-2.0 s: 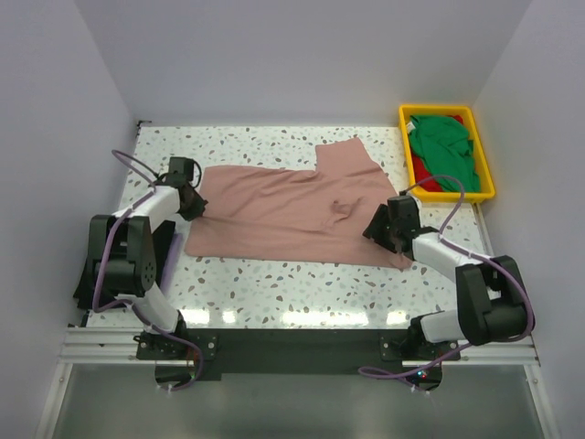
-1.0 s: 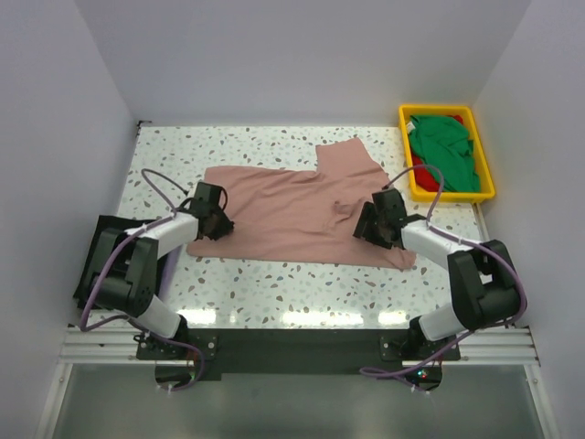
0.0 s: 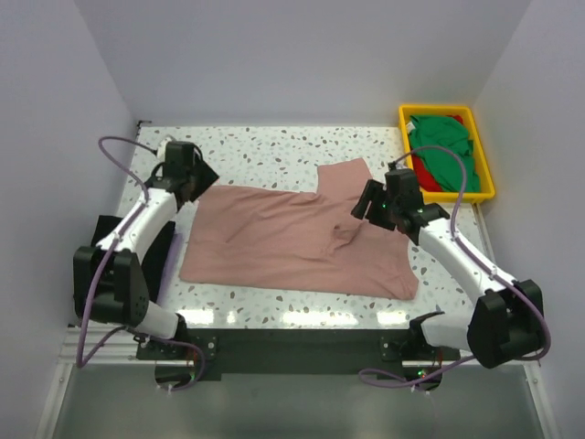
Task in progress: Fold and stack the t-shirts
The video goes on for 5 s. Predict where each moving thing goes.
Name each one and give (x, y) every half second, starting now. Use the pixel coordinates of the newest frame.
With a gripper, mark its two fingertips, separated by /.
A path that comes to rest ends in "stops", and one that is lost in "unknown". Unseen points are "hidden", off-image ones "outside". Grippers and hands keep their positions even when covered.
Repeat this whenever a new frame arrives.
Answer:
robot's left gripper: (203, 189)/(215, 177) (200, 188)/(214, 180) (209, 190)/(217, 186) (216, 194)/(216, 194) (227, 215)/(227, 215) (217, 216)/(229, 212) (219, 220)/(228, 216) (226, 220)/(227, 219) (227, 218)/(227, 218) (227, 246)/(235, 243) (223, 232)/(229, 229)
robot's right gripper: (353, 212)/(371, 218) (345, 201)/(362, 207) (345, 208)/(362, 214) (343, 209)/(360, 215) (343, 213)/(359, 218) (342, 214)/(358, 219) stops

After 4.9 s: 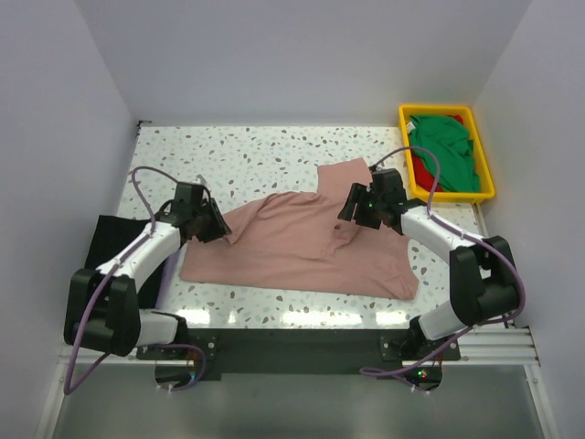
robot's left gripper: (224, 234)/(230, 231) (223, 234)/(229, 231) (228, 231)/(230, 230) (220, 192)/(220, 192) (207, 176)/(207, 176) (199, 170)/(207, 164) (202, 183)/(206, 180) (205, 187)/(210, 184) (205, 188)/(210, 185) (205, 189)/(209, 187) (210, 190)/(211, 189)
robot's right gripper: (340, 216)/(355, 221) (340, 216)/(355, 221) (340, 216)/(355, 221) (339, 216)/(355, 221) (351, 181)/(366, 187) (357, 170)/(373, 175) stops

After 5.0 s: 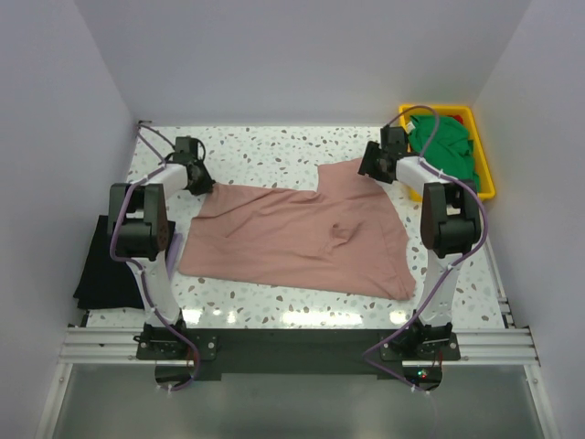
pink t-shirt: (303, 236) (302, 235) (302, 234) (302, 234) (302, 234) (302, 234) (301, 226) (301, 216) (299, 212) stops
robot's left gripper: (210, 190)/(211, 189) (209, 180)/(209, 180) (210, 175)/(210, 175) (205, 176)/(205, 176) (208, 176)/(208, 176) (208, 175)/(208, 175) (205, 173)/(205, 173) (199, 169)/(199, 169) (200, 161)/(200, 161) (199, 158)/(199, 158) (195, 158)/(195, 158)
robot's right gripper: (361, 172)/(377, 177) (362, 172)/(377, 177) (362, 173)/(377, 178) (361, 171)/(376, 176) (360, 161)/(375, 166) (359, 164)/(365, 165) (364, 160)/(364, 160) (375, 134)/(375, 134) (377, 134)/(377, 134) (389, 136)/(389, 136) (389, 154)/(389, 154)

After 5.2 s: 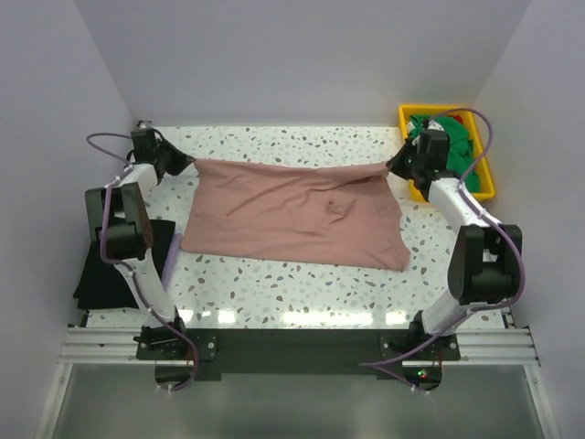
pink t-shirt: (295, 213) (294, 222) (294, 224) stops
robot's left gripper: (192, 158)/(192, 158) (190, 169)/(190, 169) (188, 184)/(188, 184) (190, 203)/(190, 203) (188, 201)/(188, 201) (186, 206)/(187, 204) (187, 201)/(197, 189) (217, 193)/(229, 185) (219, 193)/(231, 186) (220, 194)/(232, 186) (226, 196)/(238, 189)
robot's right gripper: (389, 163)/(389, 163) (391, 191)/(391, 191) (390, 210)/(390, 210) (385, 237)/(385, 237) (388, 231)/(388, 231) (388, 236)/(390, 238) (373, 217)/(387, 223) (350, 213)/(364, 216) (350, 215)/(351, 215) (336, 231)/(337, 231) (329, 238)/(341, 239)

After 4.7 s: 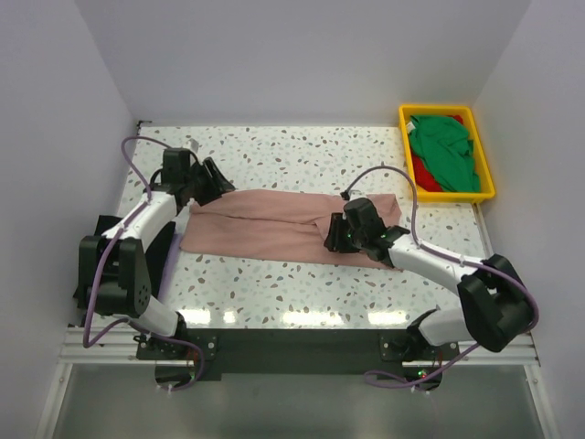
robot's left gripper: (221, 195)/(233, 187) (229, 199)/(241, 192) (232, 201)/(244, 195) (233, 202)/(245, 196) (234, 204)/(245, 197) (235, 207)/(246, 200) (236, 221)/(241, 218) (235, 235)/(237, 234) (275, 254)/(278, 253) (300, 240)/(310, 237) (269, 232)/(277, 232)
robot's right gripper: (325, 243)/(335, 243) (344, 221)/(357, 222) (360, 228)/(372, 230) (363, 248)/(374, 250) (361, 228)/(372, 231) (364, 254)/(372, 257) (357, 223)/(366, 226) (352, 213)/(361, 216) (330, 163)/(340, 164) (319, 155)/(336, 156) (326, 161)/(342, 163)

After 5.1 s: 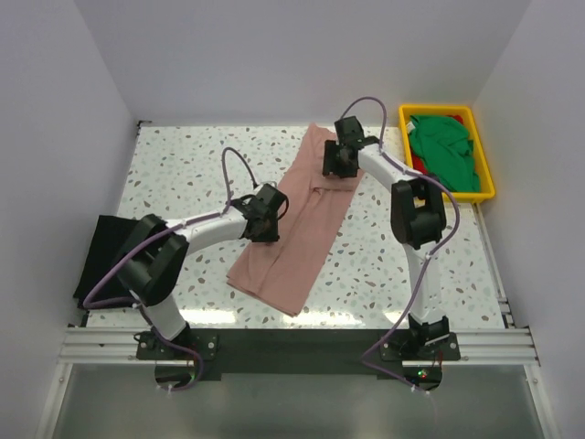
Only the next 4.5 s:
pink t-shirt: (300, 220) (309, 218) (321, 215) stops
robot's left gripper: (267, 238)/(274, 238) (292, 240)/(299, 240) (288, 229)/(302, 226) (264, 265)/(273, 263) (263, 273)/(272, 273) (270, 275)/(274, 275) (271, 278)/(271, 278) (270, 279)/(270, 279) (267, 283)/(267, 283) (264, 284)/(268, 284)
robot's right gripper: (325, 173)/(341, 175) (319, 159)/(335, 159) (318, 154)/(335, 154) (321, 153)/(338, 153) (306, 195)/(320, 195) (308, 197)/(320, 197) (309, 196)/(320, 196) (313, 191)/(315, 191) (318, 189)/(318, 189) (313, 191)/(324, 192)

